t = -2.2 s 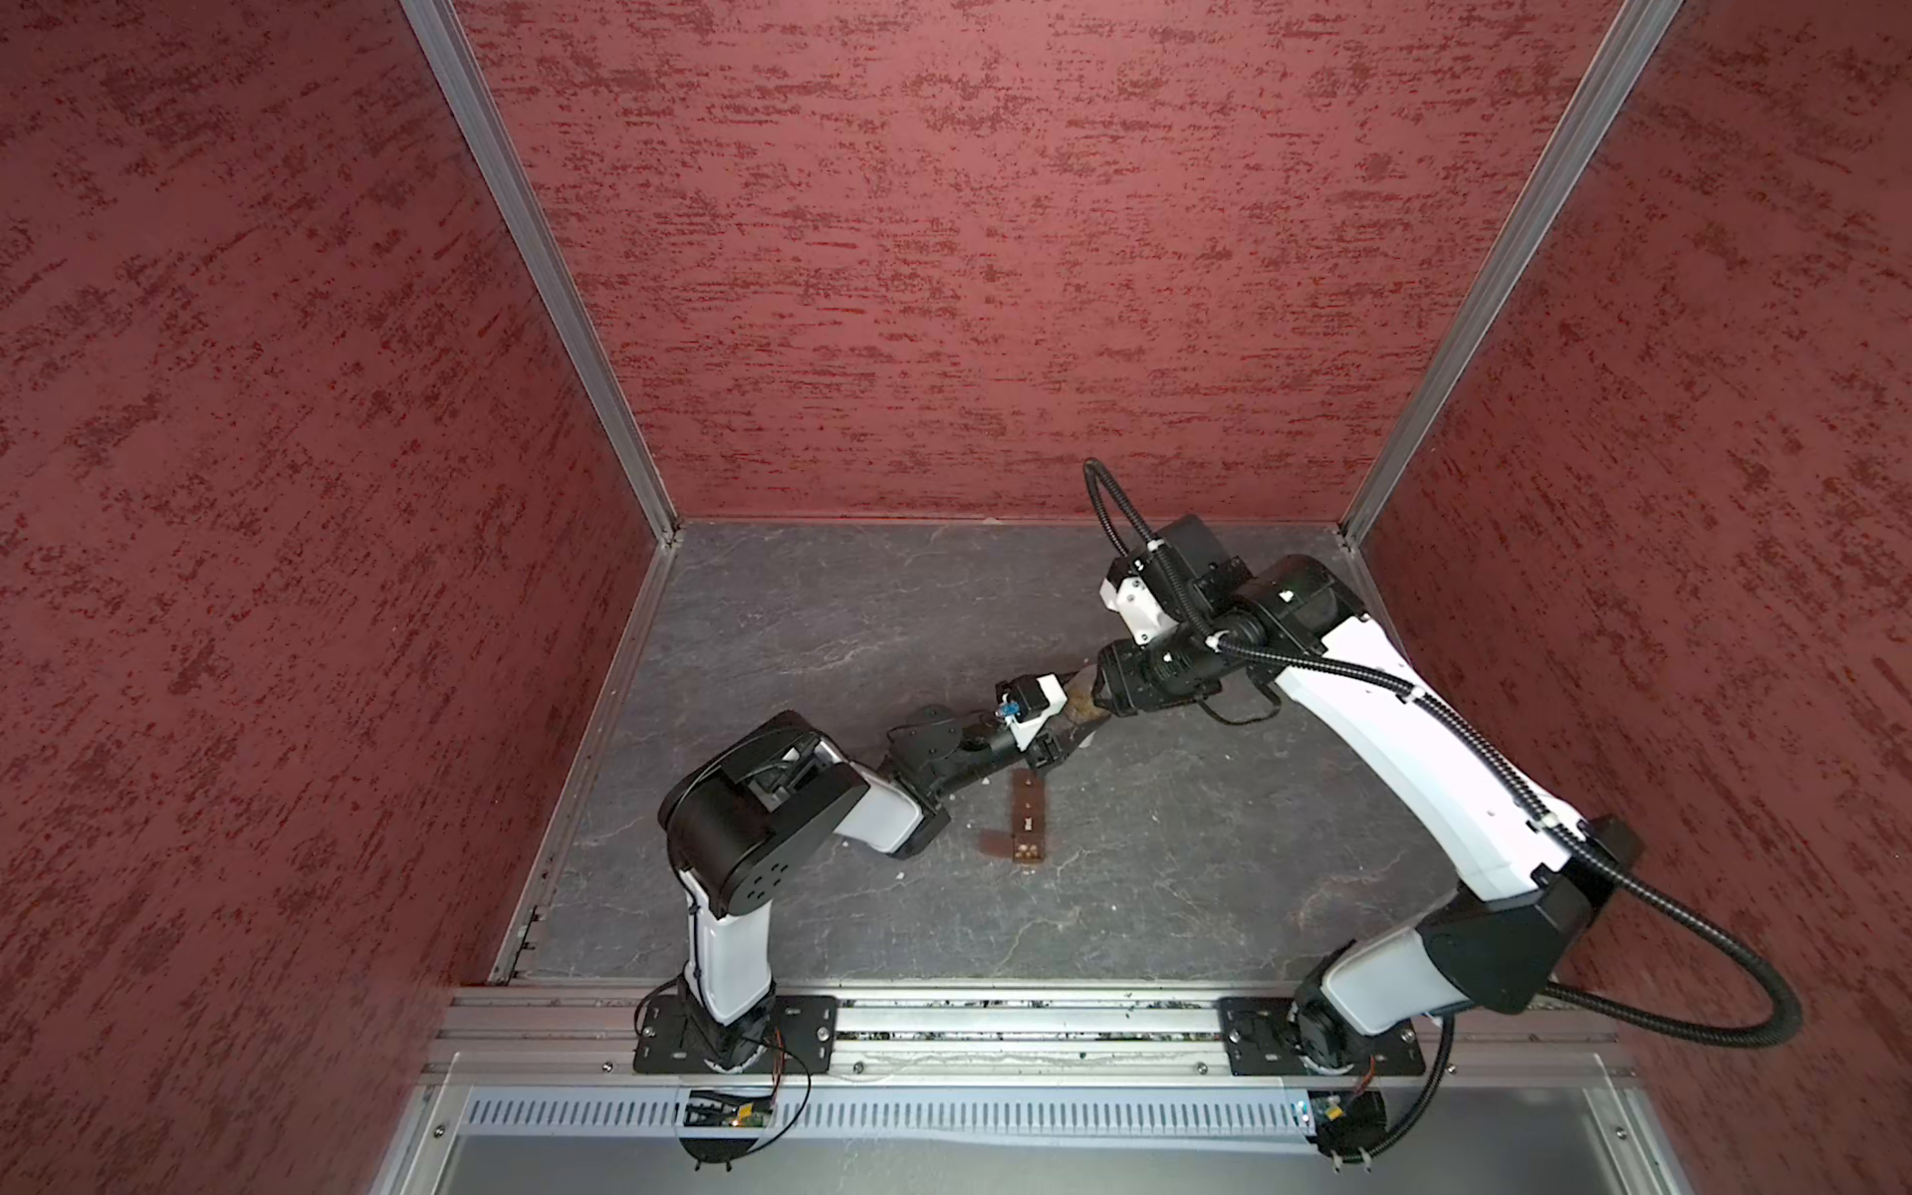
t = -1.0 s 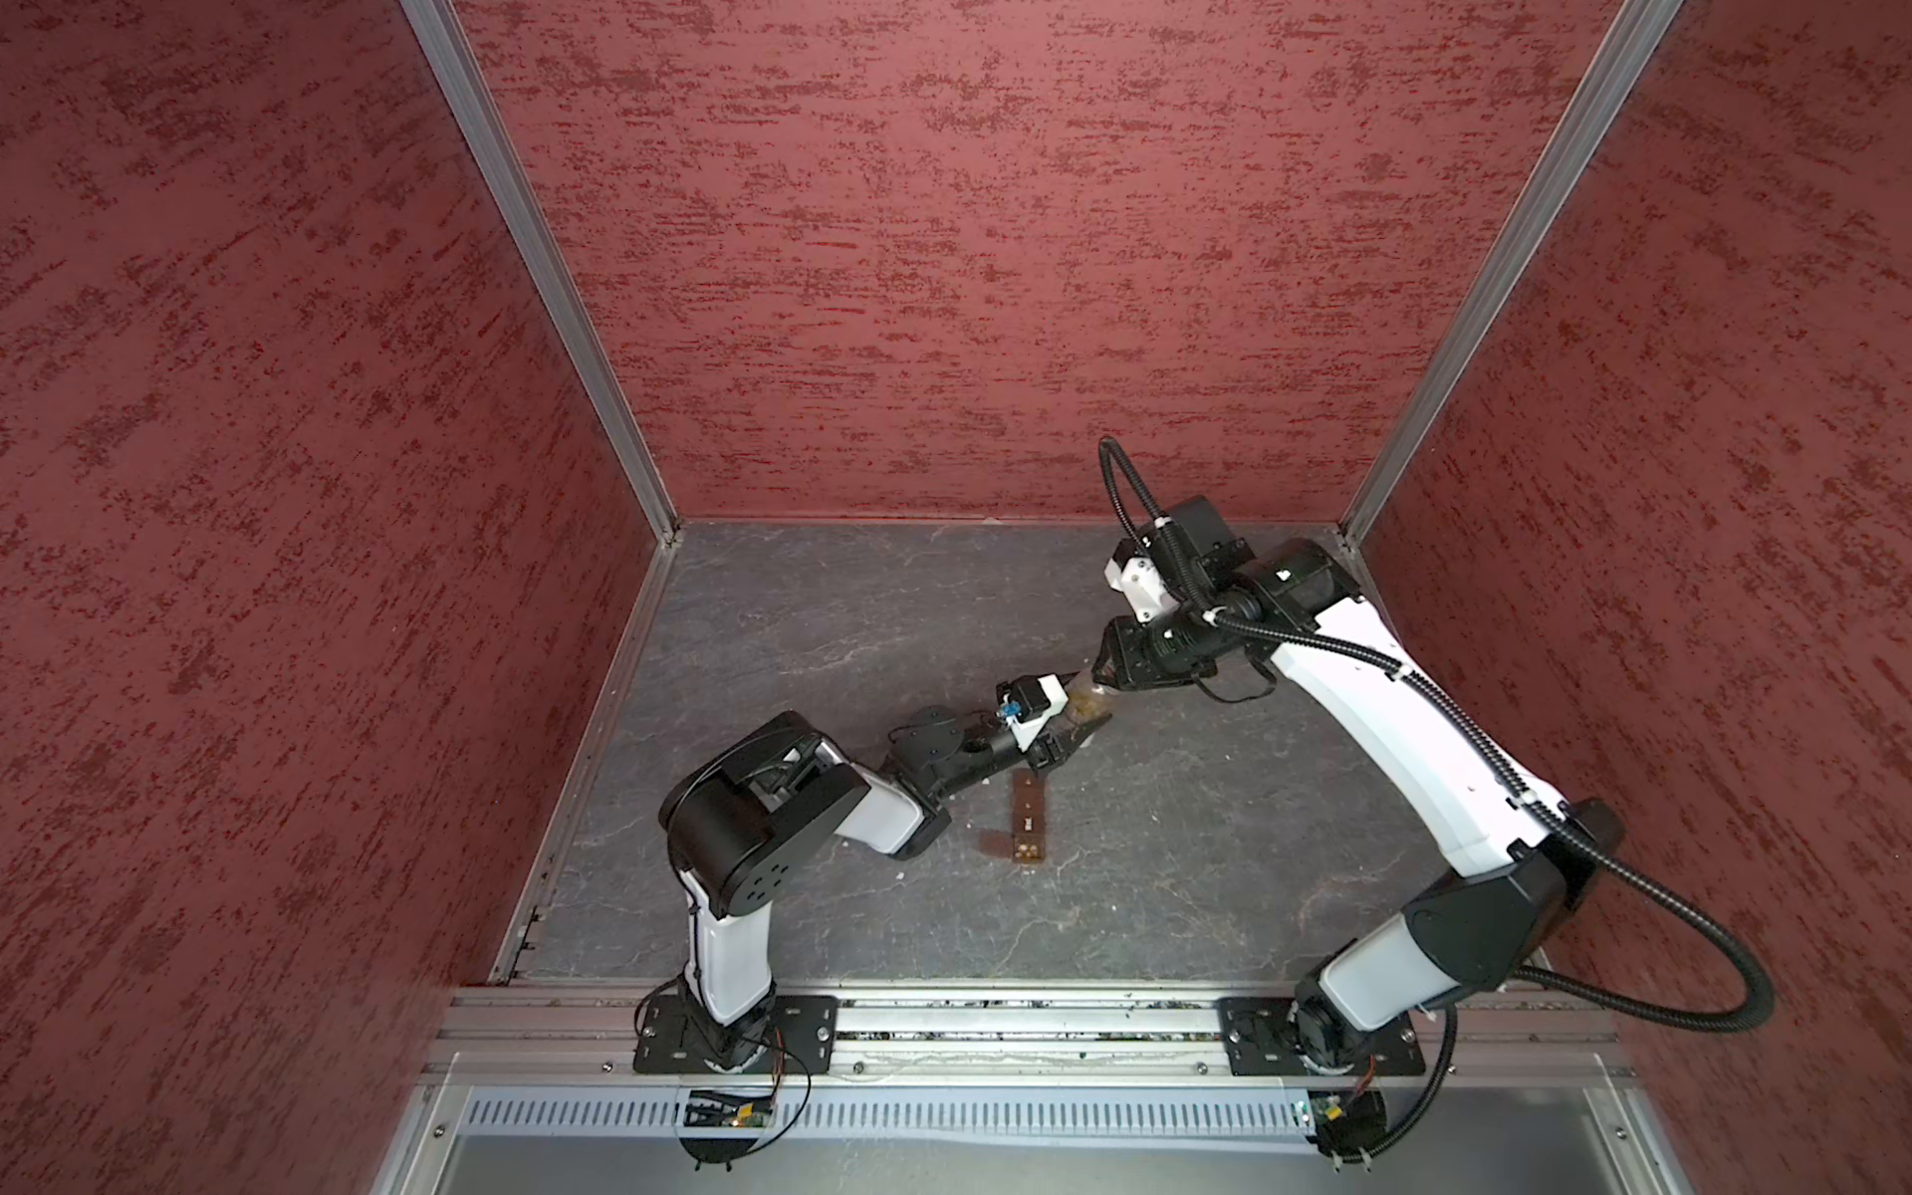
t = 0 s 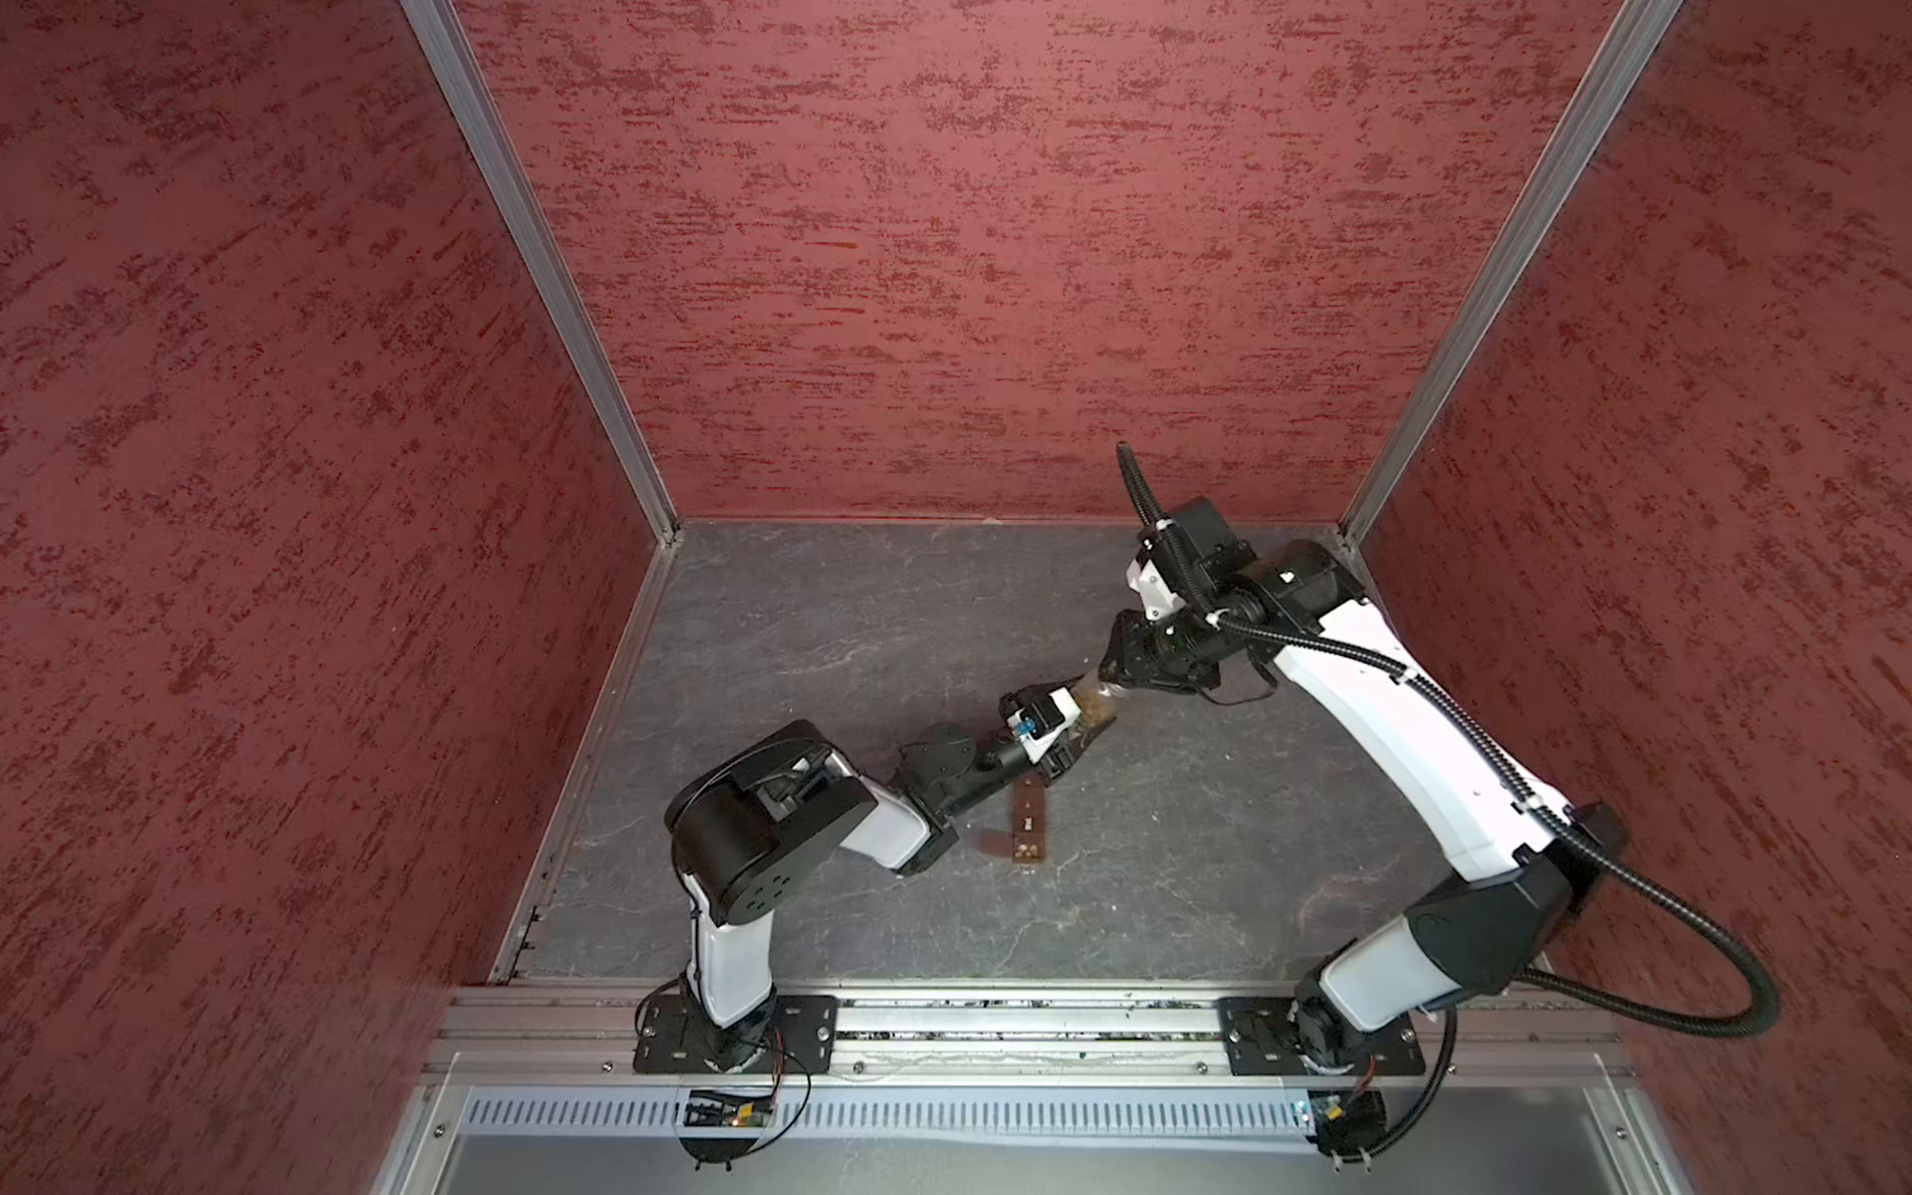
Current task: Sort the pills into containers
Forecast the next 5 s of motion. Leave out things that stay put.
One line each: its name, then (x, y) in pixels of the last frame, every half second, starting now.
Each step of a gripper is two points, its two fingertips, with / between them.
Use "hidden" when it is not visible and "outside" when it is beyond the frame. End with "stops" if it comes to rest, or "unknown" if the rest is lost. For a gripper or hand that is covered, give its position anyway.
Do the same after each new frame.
clear pill bottle with orange cap: (1096, 699) (1058, 677) (1021, 655) (988, 658) (981, 671) stops
robot's left gripper: (1087, 679)/(1111, 716) (1040, 676)/(1087, 736) (905, 668)/(967, 705) (818, 705)/(876, 714) (817, 717)/(874, 724) (819, 720)/(875, 726) (819, 721)/(875, 727) (820, 728)/(876, 733) (841, 759)/(882, 760) (905, 820)/(906, 820) (952, 847)/(954, 846)
robot's right gripper: (1108, 670)/(1139, 675) (1105, 641)/(1136, 647) (1045, 628)/(1074, 630) (989, 639)/(1016, 639) (982, 652)/(1009, 652) (979, 652)/(1005, 652) (971, 649)/(1003, 650) (961, 641)/(1002, 643) (970, 631)/(1015, 631) (1084, 781)/(1095, 782) (1092, 830)/(1092, 830)

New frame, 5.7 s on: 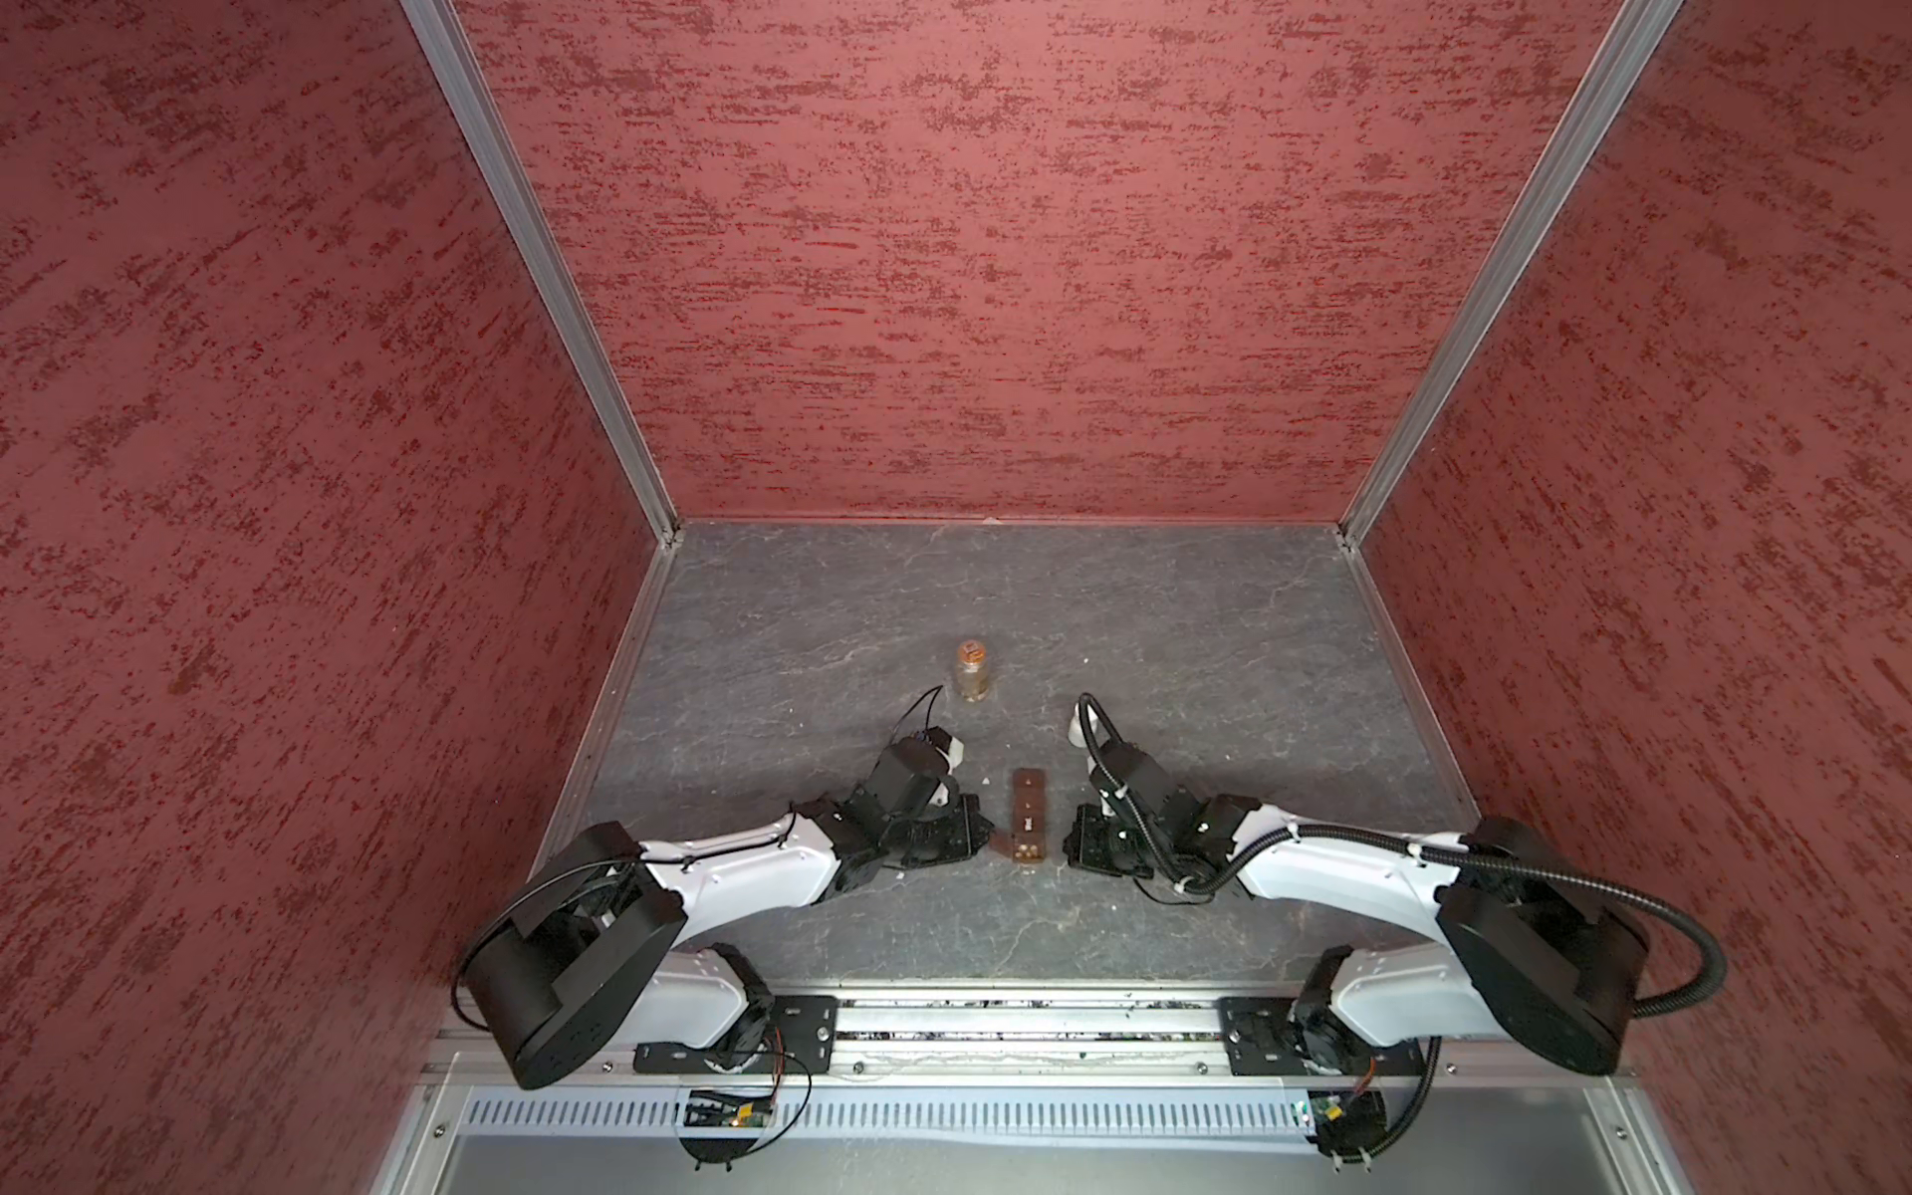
robot's left gripper: (992, 833)/(993, 833) (997, 836)/(1008, 834) (1006, 842)/(1023, 840) (1012, 843)/(1027, 842) (1014, 847)/(1025, 845) (1015, 848)/(1025, 847) (1015, 849)/(1024, 847) (1015, 846)/(1024, 845) (993, 818)/(1020, 815) (901, 799)/(938, 790) (890, 803)/(927, 793)
robot's right gripper: (1065, 847)/(1065, 847) (1053, 851)/(1056, 851) (1053, 851)/(1057, 851) (1050, 839)/(1070, 844) (1035, 854)/(1053, 858) (1031, 850)/(1042, 852) (1032, 852)/(1041, 854) (1037, 847)/(1042, 848) (1038, 778)/(1061, 780) (1013, 821)/(1059, 819) (1008, 823)/(1052, 821)

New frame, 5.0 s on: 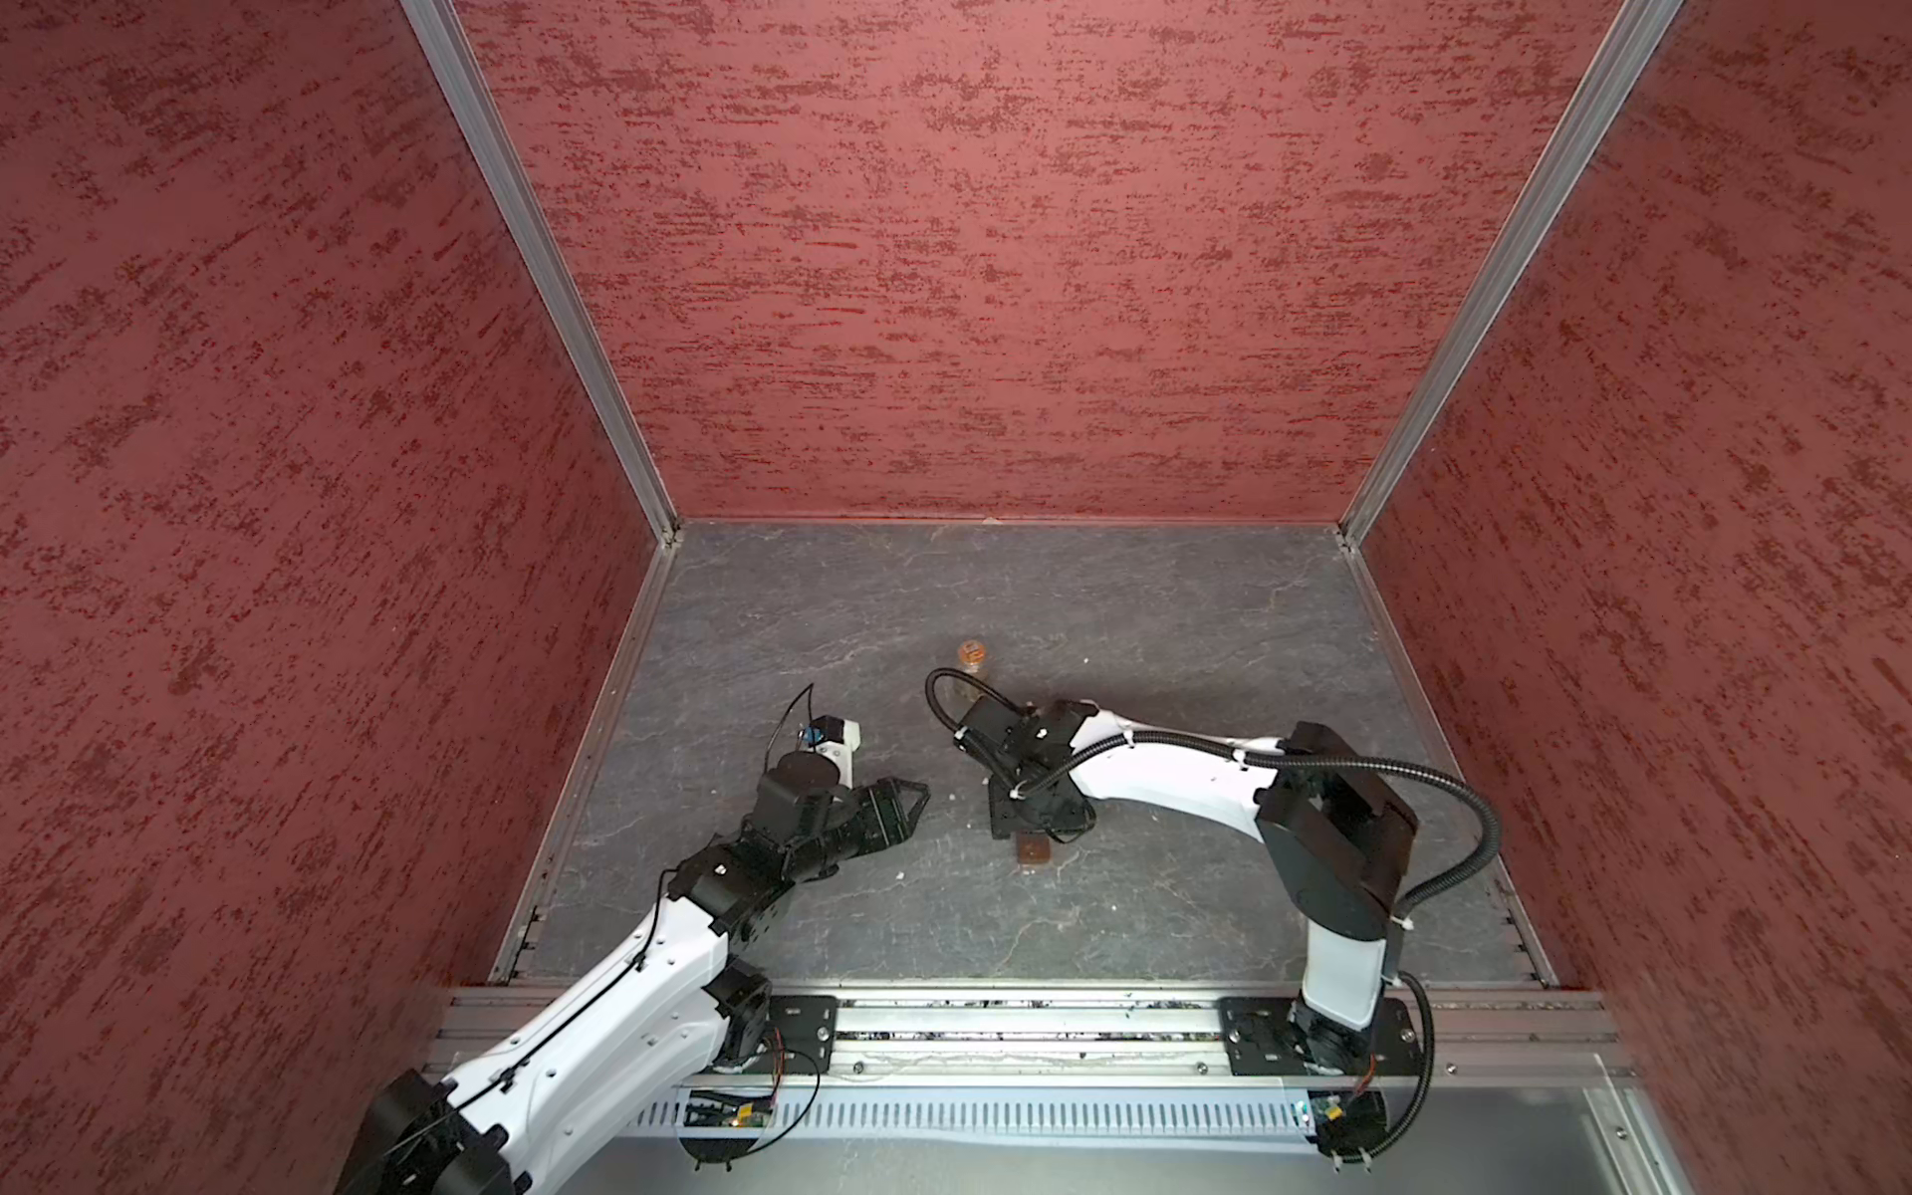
robot's left gripper: (890, 803)/(927, 793) (892, 805)/(928, 795) (946, 805)/(977, 795) (1015, 786)/(1043, 779) (1037, 779)/(1054, 774) (1042, 780)/(1052, 777) (1034, 781)/(1044, 778) (1033, 787)/(1044, 784) (1023, 788)/(1034, 784) (1030, 798)/(1041, 794) (1031, 796)/(1051, 788)
robot's right gripper: (1008, 823)/(1052, 821) (1017, 826)/(1047, 824) (1025, 812)/(1056, 810) (1032, 817)/(1063, 813) (1034, 820)/(1064, 816) (1032, 820)/(1063, 816) (1016, 815)/(1052, 810) (1001, 824)/(1026, 820) (1004, 810)/(1032, 807) (1052, 792)/(1083, 793) (1056, 793)/(1086, 794)

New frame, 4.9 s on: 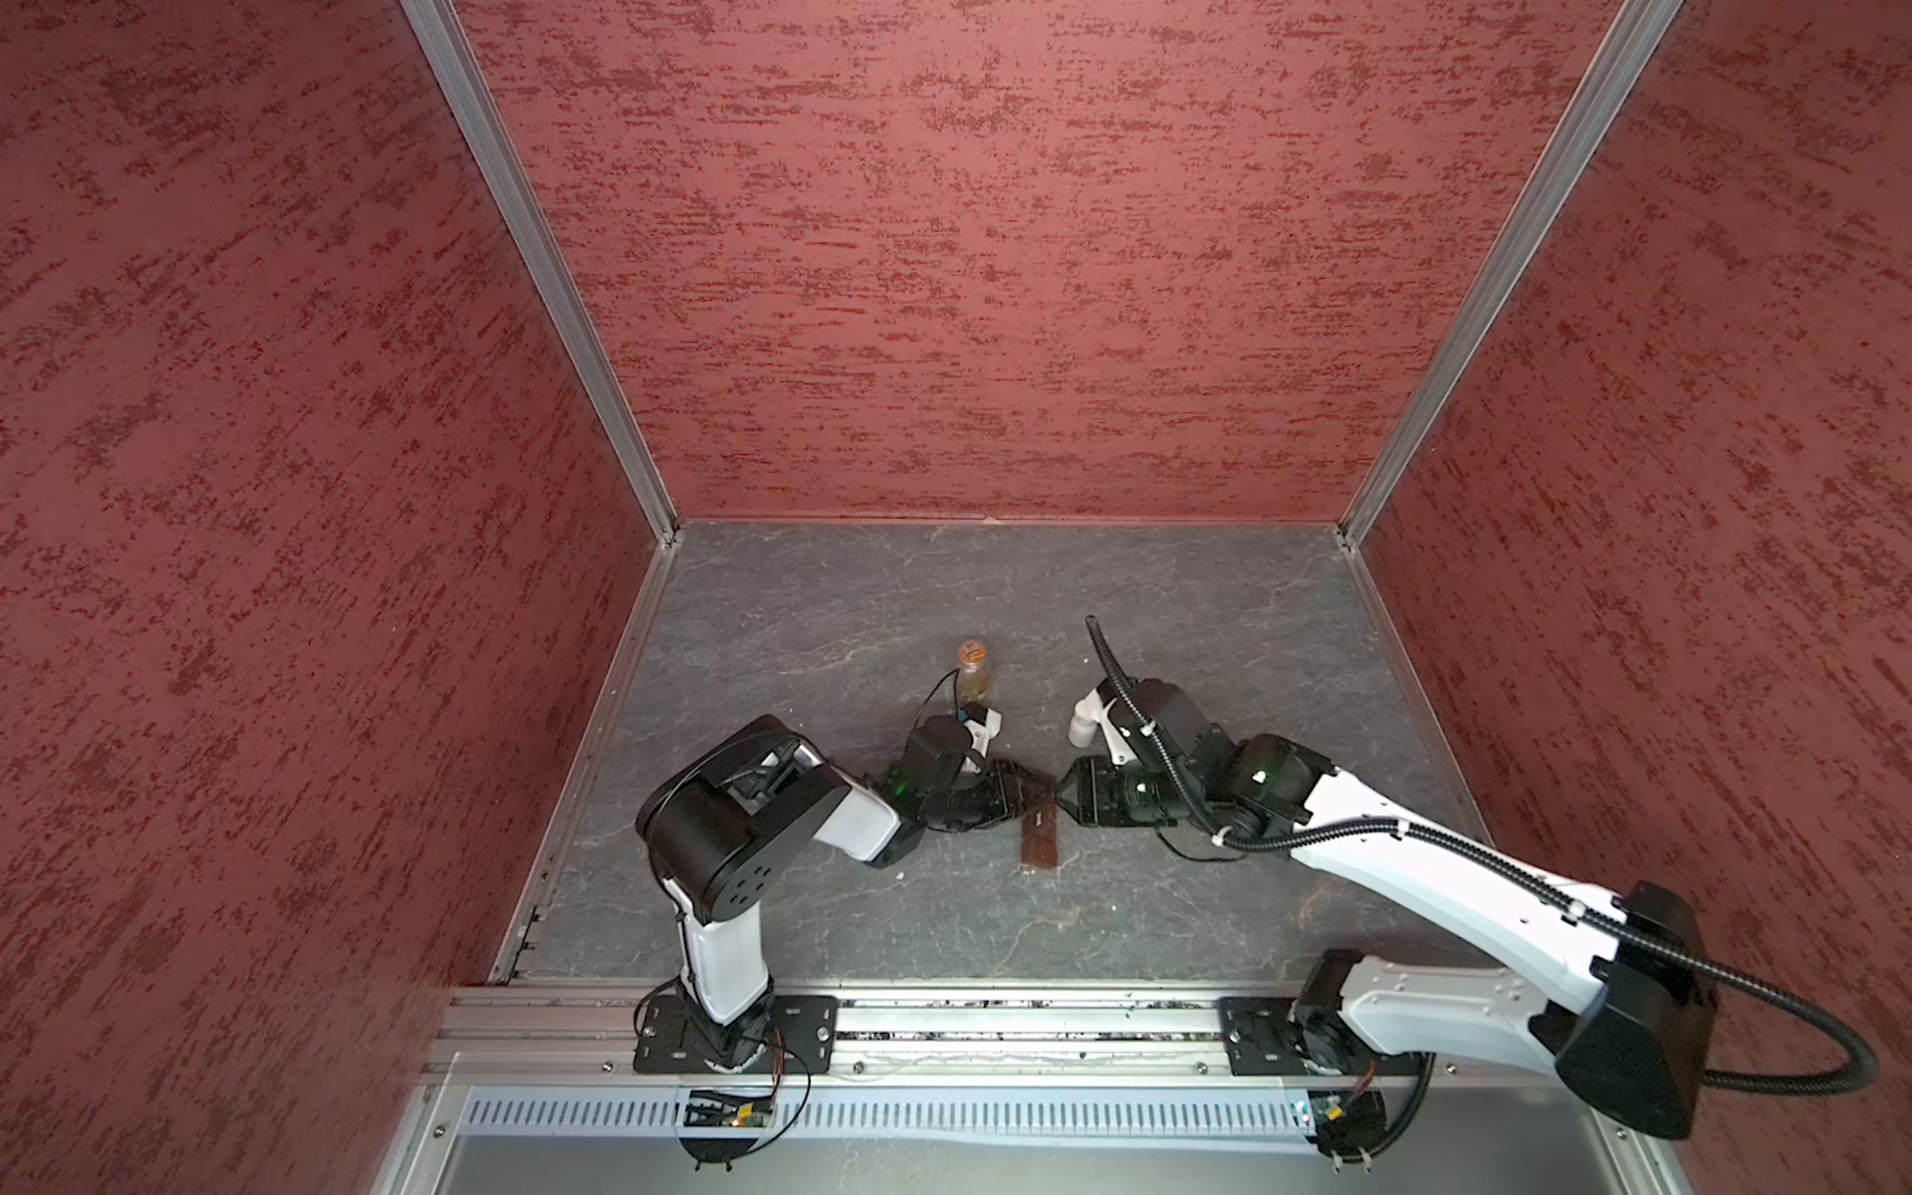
robot's left gripper: (1032, 796)/(1050, 789) (1013, 797)/(1042, 786) (995, 809)/(1030, 800) (980, 823)/(1013, 814) (974, 823)/(1005, 817) (969, 820)/(1005, 816) (961, 775)/(996, 779) (934, 785)/(972, 792) stops
robot's right gripper: (1056, 794)/(1086, 795) (1056, 794)/(1086, 795) (1054, 799)/(1084, 800) (1054, 797)/(1085, 799) (1056, 794)/(1087, 796) (1060, 740)/(1097, 743) (1071, 700)/(1117, 703) stops

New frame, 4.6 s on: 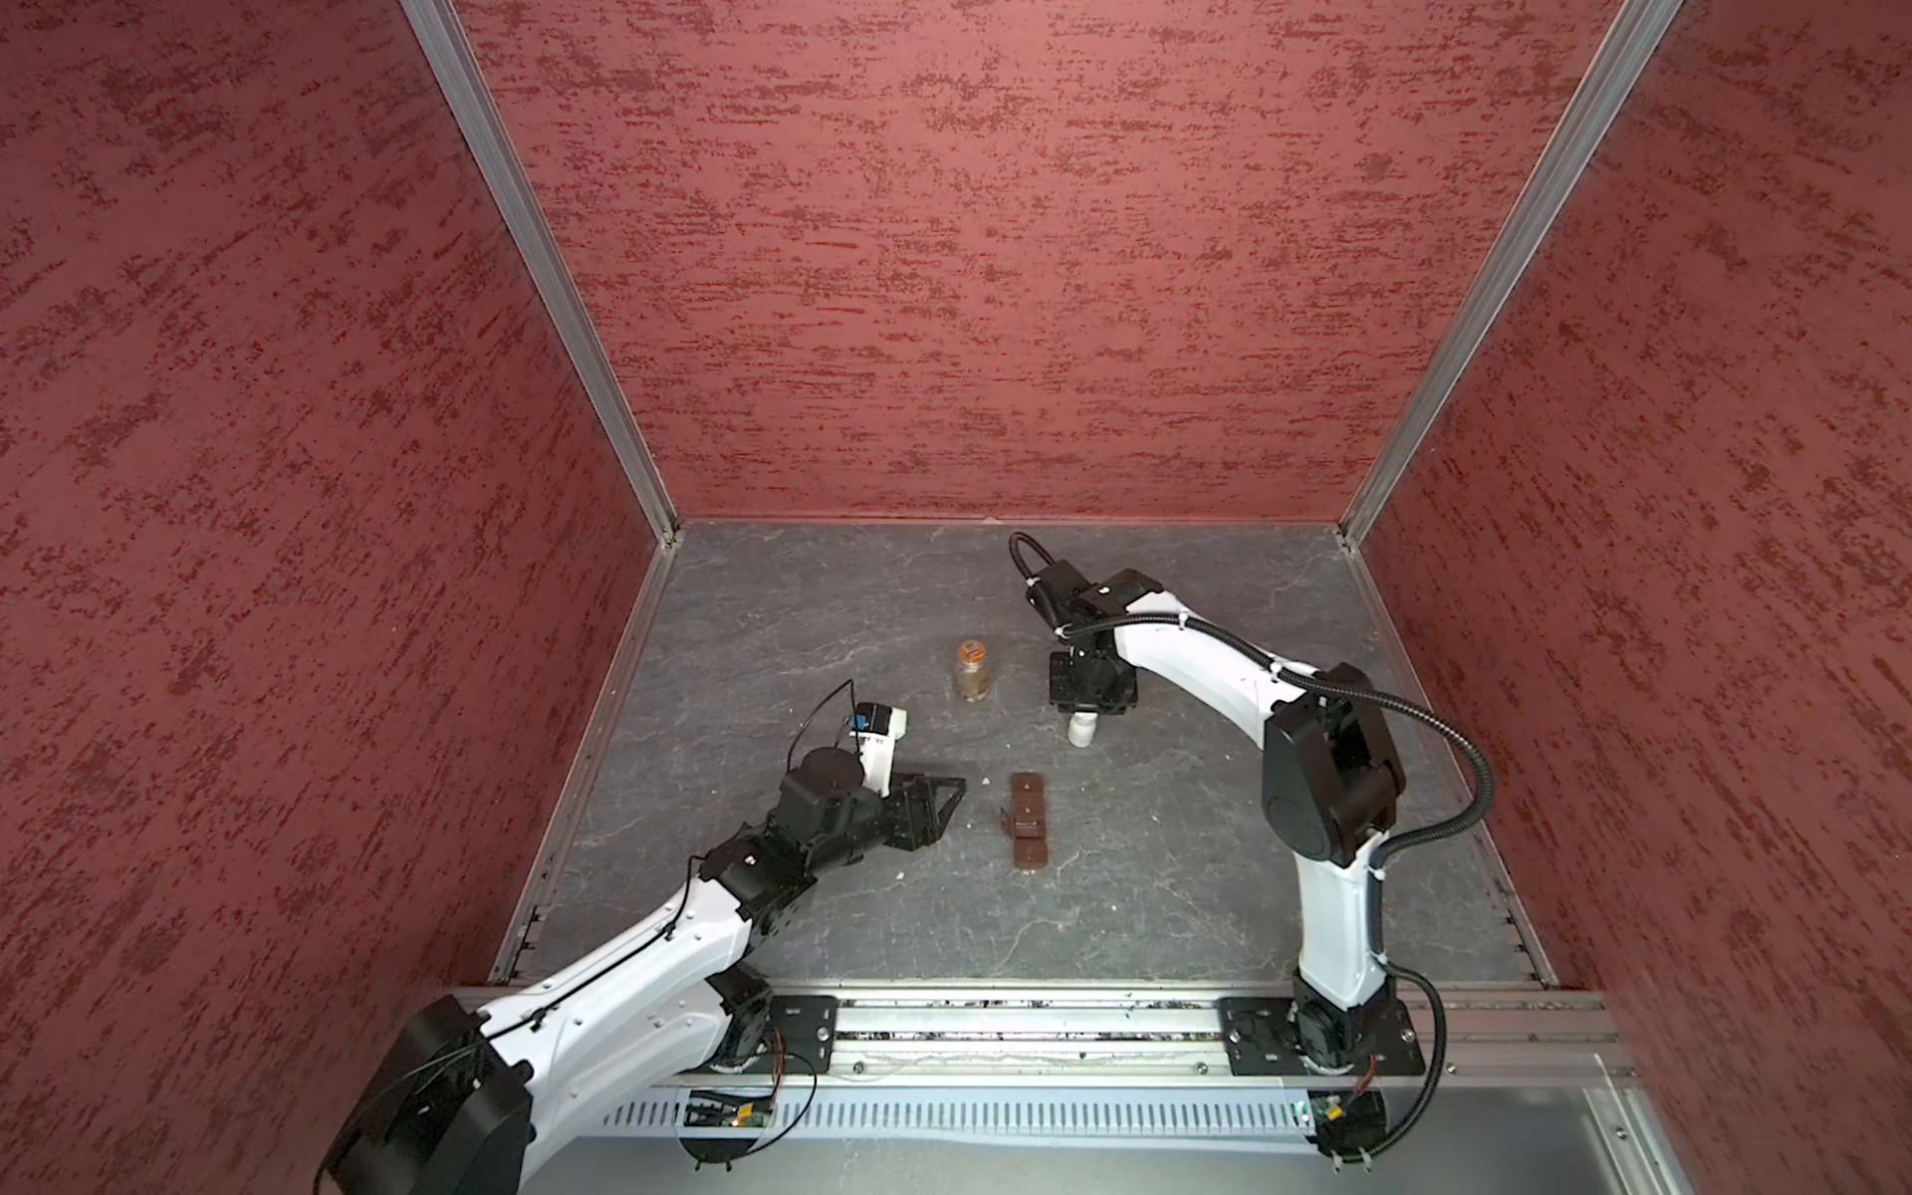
robot's left gripper: (925, 779)/(964, 786) (922, 781)/(960, 788) (938, 762)/(971, 778) (1018, 717)/(1046, 764) (1066, 714)/(1085, 768) (1075, 722)/(1088, 760) (1076, 722)/(1086, 751) (1065, 730)/(1072, 759) (1056, 719)/(1070, 745) (1057, 694)/(1072, 717) (1060, 695)/(1075, 718)
robot's right gripper: (1078, 705)/(1103, 706) (1083, 706)/(1104, 707) (1082, 680)/(1105, 684) (1092, 696)/(1113, 700) (1093, 706)/(1113, 710) (1091, 715)/(1111, 719) (1092, 720)/(1111, 723) (1087, 746)/(1113, 734) (1101, 672)/(1132, 680) (1097, 691)/(1126, 710) (1089, 680)/(1117, 700)

